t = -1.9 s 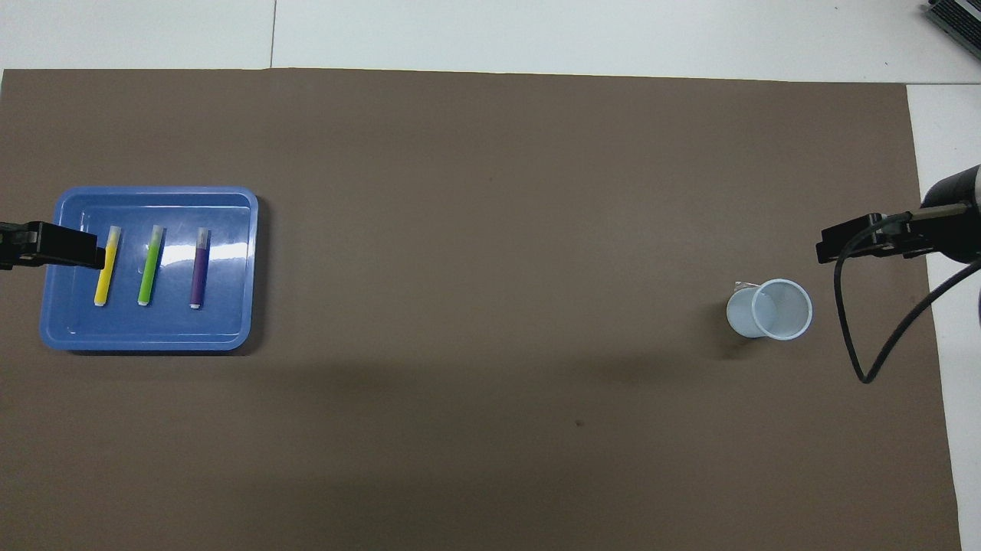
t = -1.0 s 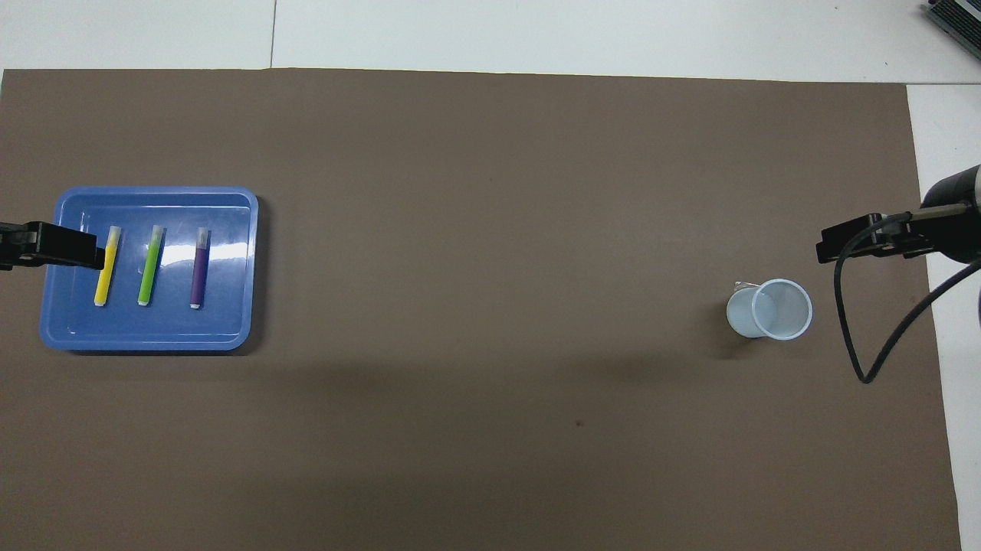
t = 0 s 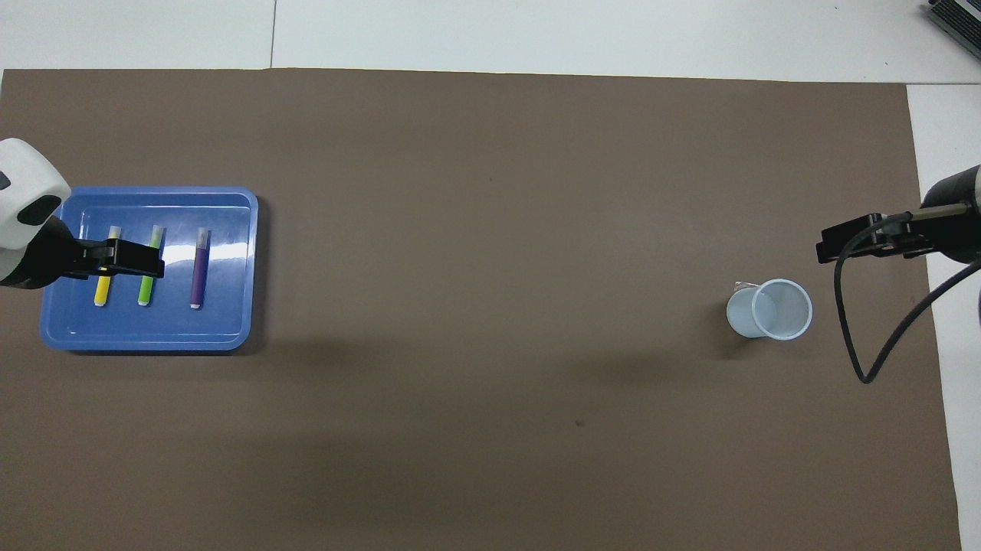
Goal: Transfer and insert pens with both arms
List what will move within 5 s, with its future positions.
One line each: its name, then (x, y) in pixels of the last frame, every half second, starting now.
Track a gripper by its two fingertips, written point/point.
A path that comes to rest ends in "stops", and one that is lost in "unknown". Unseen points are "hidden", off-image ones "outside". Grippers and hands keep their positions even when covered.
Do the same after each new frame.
purple pen: (199, 268) (199, 268) (199, 268) (199, 268) (199, 268) (199, 268) (199, 268) (199, 268) (196, 269) (193, 268) (183, 256)
robot's left gripper: (153, 266)/(80, 269) (174, 248)/(111, 251) (195, 243)/(138, 245) (211, 240)/(158, 240) (220, 251)/(174, 250) (210, 251)/(191, 251) (217, 249)/(174, 246) (213, 241)/(169, 238) (205, 243)/(184, 241) (200, 244)/(191, 243) (181, 229)/(171, 230)

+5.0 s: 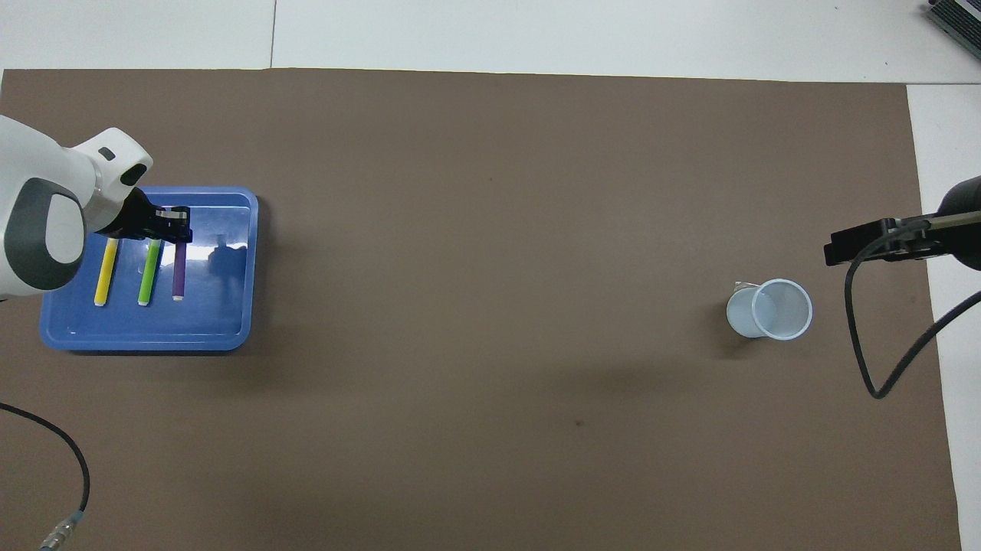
purple pen: (181, 257) (217, 241) (290, 238) (354, 250) (382, 267) (389, 270) (388, 271) (391, 272) (396, 273) (423, 276) (506, 279)
robot's left gripper: (183, 232)/(173, 233) (207, 212)/(198, 220) (296, 214)/(292, 226) (341, 242)/(339, 254) (371, 259)/(369, 272) (373, 262)/(372, 275) (374, 262)/(373, 275) (375, 264)/(374, 277) (377, 266)/(376, 279) (373, 248)/(370, 296) (355, 236)/(345, 311)
robot's right gripper: (916, 249)/(833, 254) (873, 253)/(792, 263) (735, 252)/(667, 241) (616, 253)/(554, 220) (513, 275)/(450, 237) (462, 280)/(406, 246) (443, 278)/(404, 255) (431, 272)/(411, 260) (425, 267)/(413, 259) (434, 269)/(421, 262) (522, 267)/(509, 266)

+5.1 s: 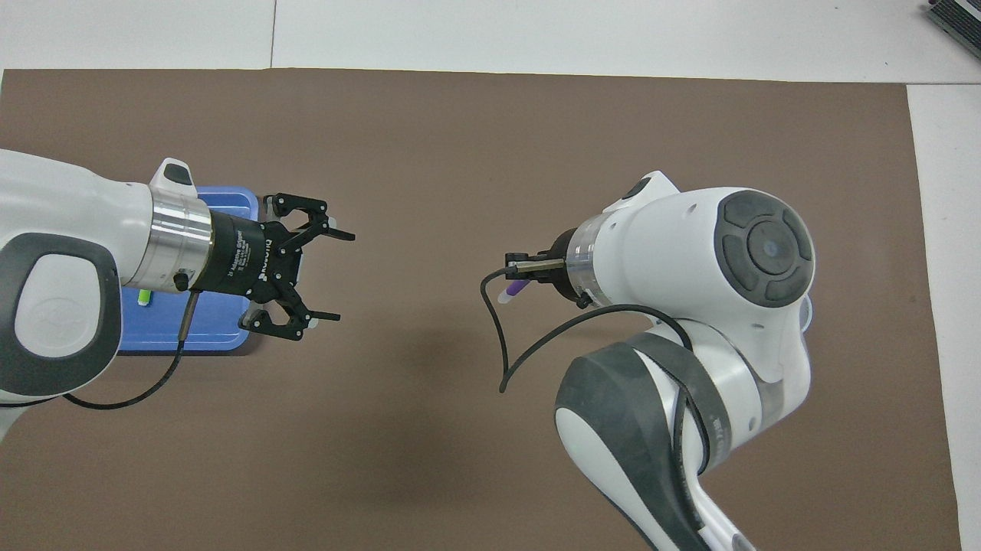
purple pen: (526, 280) (691, 292) hidden (782, 297) (780, 298) (776, 307) (774, 315) (774, 315) (774, 315) hidden hidden
robot's left gripper: (343, 236)/(331, 310) (228, 258)/(196, 316) (148, 284)/(91, 307) (136, 274)/(76, 279) (140, 265)/(80, 261) (153, 266)/(95, 258) (163, 272)/(109, 263) (161, 271)/(113, 262) (169, 265)/(127, 257) (155, 257)/(146, 255) (150, 253)/(140, 251)
robot's right gripper: (542, 269)/(529, 269) (699, 279)/(686, 285) (796, 274)/(785, 282) (801, 286)/(790, 293) (797, 284)/(786, 291) (808, 276)/(773, 298) (766, 275)/(731, 292) (734, 280)/(693, 293) (744, 277)/(687, 295) (715, 279)/(657, 288) (660, 282)/(606, 272)

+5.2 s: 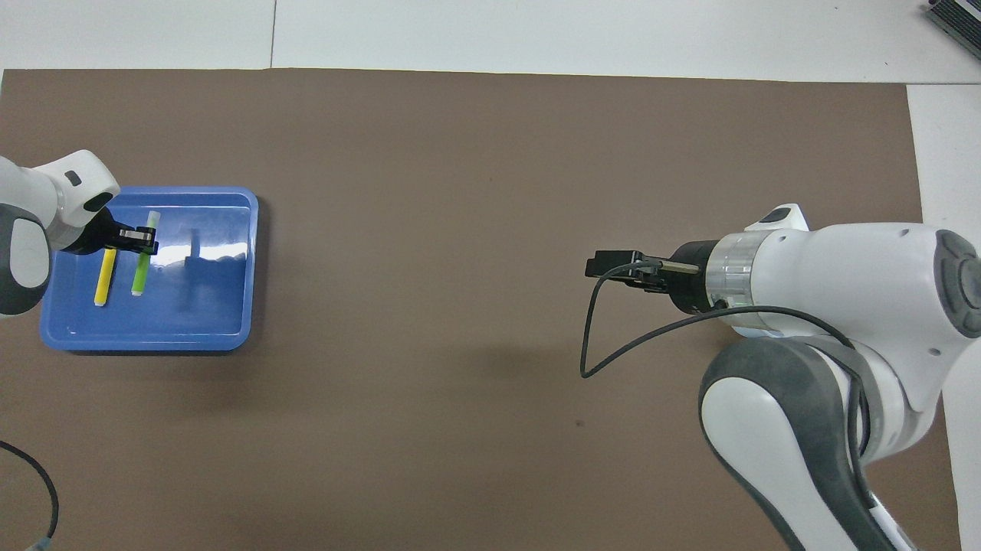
green pen: (146, 253) (183, 258) (250, 254) (306, 266) (341, 288) (352, 299) (356, 303) (356, 305) (356, 305) (363, 309) (372, 312)
robot's left gripper: (148, 246)/(138, 245) (184, 248)/(175, 254) (254, 245)/(250, 257) (317, 257)/(315, 270) (351, 279)/(349, 292) (358, 296)/(356, 309) (356, 296)/(354, 309) (356, 296)/(354, 309) (355, 296)/(353, 309) (359, 300)/(357, 313) (365, 303)/(363, 316)
robot's right gripper: (645, 282)/(591, 268) (631, 284)/(577, 267) (569, 279)/(523, 247) (470, 306)/(422, 266) (415, 298)/(363, 260) (399, 299)/(351, 266) (394, 296)/(355, 270) (384, 314)/(343, 291) (380, 314)/(351, 297) (376, 314)/(357, 304) (375, 312)/(364, 307)

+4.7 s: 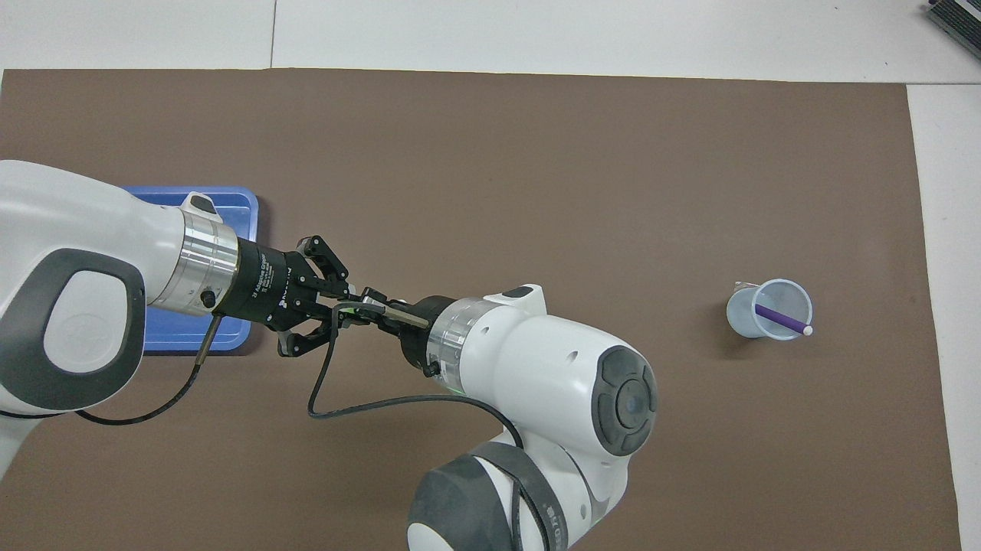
green pen: (368, 311) (375, 313) (396, 314) (477, 311) hidden (777, 271) (773, 286) (775, 297) (763, 304) stops
robot's left gripper: (364, 302)/(362, 315) (366, 302)/(364, 316) (360, 283)/(354, 329) (312, 283)/(296, 318) (193, 300)/(163, 314) (107, 295)/(75, 295) (94, 280)/(64, 274) (115, 260)/(87, 254) (114, 253)/(85, 246) (108, 253)/(80, 246) (103, 247)/(94, 244)
robot's right gripper: (374, 312)/(363, 307) (376, 312)/(365, 307) (388, 312)/(377, 306) (472, 309)/(460, 307) (632, 286)/(619, 290) (780, 262)/(769, 271) (776, 281)/(766, 288) (785, 293)/(775, 300) (795, 298)/(770, 316) (812, 261)/(757, 298) (760, 241)/(703, 280)

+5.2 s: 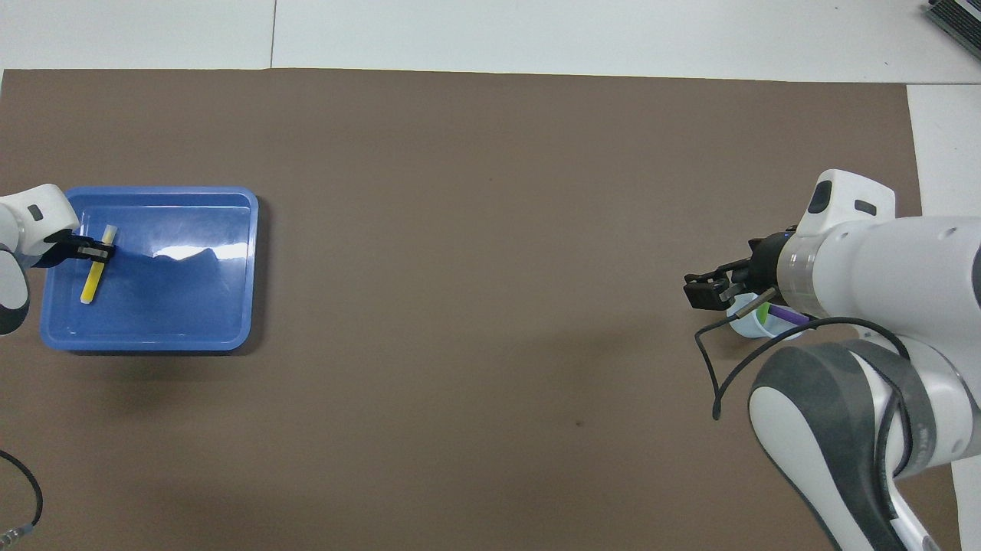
yellow pen: (98, 265) (123, 258) (169, 255) (206, 260) (269, 272) (319, 302) (339, 317) (340, 319) (336, 320) (334, 318) (346, 326)
robot's left gripper: (103, 247)/(94, 244) (122, 241)/(112, 242) (161, 236)/(153, 243) (210, 250)/(204, 261) (269, 261)/(266, 273) (318, 293)/(316, 307) (336, 311)/(334, 325) (337, 311)/(335, 325) (336, 311)/(334, 325) (333, 310)/(331, 324) (337, 284)/(328, 350)
robot's right gripper: (749, 248)/(690, 280) (660, 284)/(599, 282) (585, 305)/(531, 277) (559, 319)/(506, 288) (540, 304)/(490, 274) (439, 315)/(389, 288) (385, 310)/(336, 284) (381, 306)/(341, 286) (371, 310)/(345, 298) (367, 308)/(355, 302) (362, 313)/(350, 307)

